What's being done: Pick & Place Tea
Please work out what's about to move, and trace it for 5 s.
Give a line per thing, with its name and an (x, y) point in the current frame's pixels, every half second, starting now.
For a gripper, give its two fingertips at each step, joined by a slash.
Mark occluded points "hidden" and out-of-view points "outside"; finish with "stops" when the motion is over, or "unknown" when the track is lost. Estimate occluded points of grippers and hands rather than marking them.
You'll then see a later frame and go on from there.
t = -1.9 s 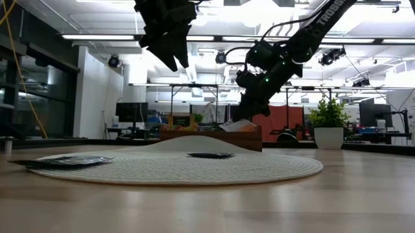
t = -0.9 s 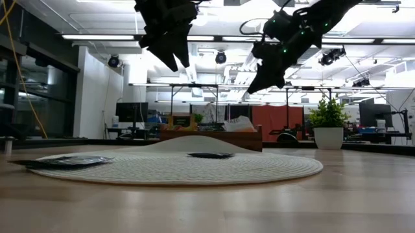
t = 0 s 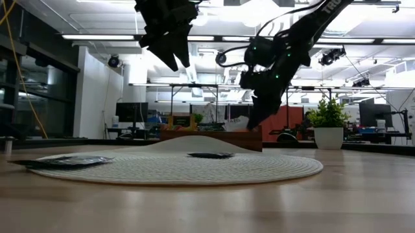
robot's left gripper: (176, 69)/(187, 66) (176, 69)/(187, 66) (176, 69)/(187, 66) (161, 74)/(171, 73) (156, 88)/(169, 79) (184, 110)/(191, 102) (189, 108)/(189, 108) (194, 135)/(194, 135) (198, 140)/(198, 140) (208, 165)/(208, 165) (207, 167)/(207, 167)
robot's right gripper: (248, 128)/(248, 128) (249, 134)/(249, 134) (247, 120)/(247, 120) (238, 80)/(238, 80) (238, 94)/(238, 94) (235, 99)/(235, 99) (236, 101)/(236, 101) (237, 102)/(237, 102) (237, 102)/(237, 102) (238, 100)/(238, 100) (252, 107)/(253, 117)

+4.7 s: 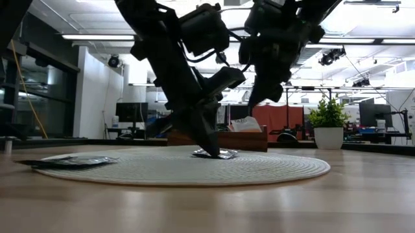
dark foil tea packet: (215, 154) (215, 154) (215, 154) (216, 154) (220, 154) (221, 154) (220, 153) (219, 152) (219, 144) (222, 129) (221, 123)
dark foil tea packet: (69, 162) (69, 162) (69, 162) (71, 162) (76, 163) stops
round white woven placemat: (182, 166) (183, 166) (183, 166) (185, 166) (189, 167) stops
robot's left gripper: (207, 165)/(207, 165) (208, 166)/(208, 166) (208, 167)/(208, 167) (209, 166)/(209, 166) (216, 164)/(216, 164) (218, 163)/(218, 163) (218, 163)/(218, 163) (223, 156)/(229, 152) (206, 141)/(228, 128) (162, 87)/(178, 81) (148, 80)/(163, 74)
robot's right gripper: (247, 104)/(247, 105) (245, 105)/(248, 120) (244, 134)/(250, 149) (232, 141)/(239, 156) (234, 139)/(239, 154) (233, 145)/(235, 152) (235, 149)/(235, 149) (234, 146)/(234, 146) (234, 143)/(234, 143) (240, 104)/(240, 104) (234, 78)/(234, 78)

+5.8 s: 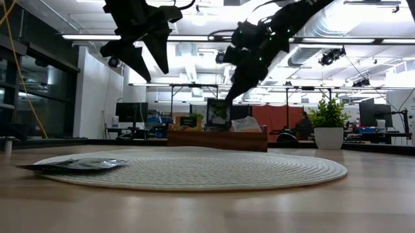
dark foil tea packet: (219, 113) (218, 127) (217, 132) stops
robot's left gripper: (150, 79)/(166, 73) (150, 79)/(166, 73) (149, 79)/(165, 73) (145, 81)/(161, 75) (133, 80)/(148, 70) (86, 63)/(97, 54) (65, 84)/(67, 72) (53, 107)/(66, 77) (58, 101)/(64, 92) (62, 110)/(62, 110) (60, 111)/(60, 111)
robot's right gripper: (225, 100)/(225, 100) (224, 116)/(224, 116) (223, 117)/(223, 117) (224, 109)/(224, 111) (230, 70)/(230, 73) (241, 44)/(241, 47) (274, 34)/(274, 34) outside outside outside (171, 21)/(171, 21)

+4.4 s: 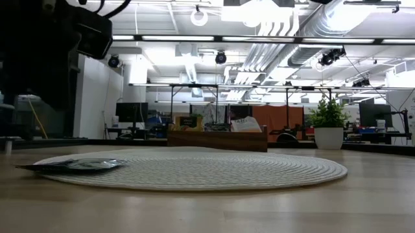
dark foil tea packet: (74, 165) (74, 165) (74, 165) (74, 165) (74, 165) (74, 165) (75, 163) (63, 165) (63, 165) (62, 165) (59, 165)
round white woven placemat: (191, 169) (191, 169) (191, 169) (191, 169) (191, 169) (191, 169) (189, 169) (184, 170) (184, 170) (184, 170) (181, 171)
robot's left gripper: (64, 106)/(64, 106) (63, 112)/(63, 112) outside outside outside outside outside outside outside outside outside/(13, 136)
robot's right gripper: outside outside (132, 75)/(132, 75) (105, 107)/(105, 107) (123, 141)/(123, 141) (115, 137)/(115, 137) (112, 157)/(112, 157) (116, 181)/(116, 181) (119, 183)/(119, 183) (117, 183)/(117, 183) (112, 182)/(112, 182)

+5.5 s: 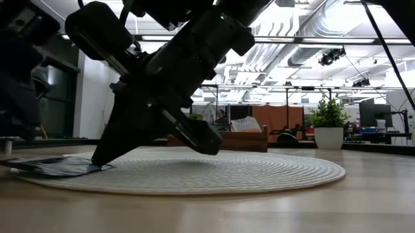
dark foil tea packet: (55, 166) (55, 166) (61, 162) (61, 162) (95, 144) (130, 125) (175, 101) (181, 77) (153, 58) (111, 63) (127, 36)
robot's left gripper: outside/(28, 125) outside/(30, 132) (6, 158)/(7, 157) (10, 156)/(10, 156) (43, 122)/(43, 122) (41, 121)/(41, 121) (137, 93)/(138, 93) (166, 64)/(166, 64) (131, 47)/(131, 47) (96, 51)/(96, 51) (117, 26)/(117, 26)
robot's right gripper: (110, 180)/(110, 180) (109, 175)/(109, 175) (110, 171)/(110, 171) (101, 164)/(101, 164) (110, 131)/(110, 131) (168, 18)/(168, 18) outside (324, 1)/(324, 2) outside (201, 23)/(201, 24) (179, 41)/(184, 58)

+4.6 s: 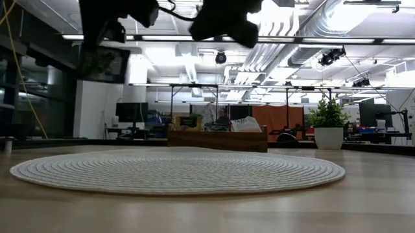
dark foil tea packet: (103, 64) (133, 28) (120, 36) (127, 36) (134, 37) (136, 37) (139, 37) (146, 32) (144, 30) (144, 31) (160, 31)
robot's left gripper: (90, 50)/(90, 50) (116, 21)/(116, 21) (104, 23)/(104, 23) (114, 25)/(114, 25) (117, 27)/(117, 27) (118, 27)/(118, 27) (119, 28)/(119, 28) (134, 19)/(134, 19) (126, 21)/(126, 21) (125, 21)/(125, 21) (145, 15)/(143, 6)
robot's right gripper: (193, 31)/(195, 35) (176, 34)/(181, 52) (167, 20)/(173, 36) (159, 0)/(163, 19) outside/(164, 18) (152, 5)/(155, 22) (151, 7)/(154, 24) (151, 8)/(155, 25) (151, 12)/(153, 19) (153, 17)/(153, 17) (171, 21)/(171, 21)

